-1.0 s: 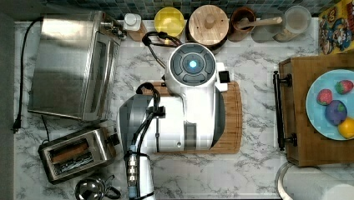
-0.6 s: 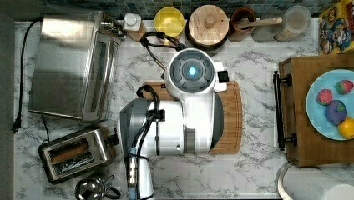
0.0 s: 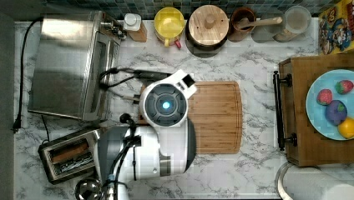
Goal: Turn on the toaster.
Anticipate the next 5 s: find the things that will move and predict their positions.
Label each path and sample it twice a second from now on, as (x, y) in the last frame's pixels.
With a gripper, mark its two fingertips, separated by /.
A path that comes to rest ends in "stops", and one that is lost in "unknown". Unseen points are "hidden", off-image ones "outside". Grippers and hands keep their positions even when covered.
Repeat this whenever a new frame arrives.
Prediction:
gripper: (160, 101)/(155, 100) (133, 119)/(128, 120) (119, 132)/(114, 133) (123, 137)/(118, 138) (123, 138)/(118, 139) (122, 138)/(117, 139) (122, 137)/(118, 138) (124, 135)/(120, 136) stops

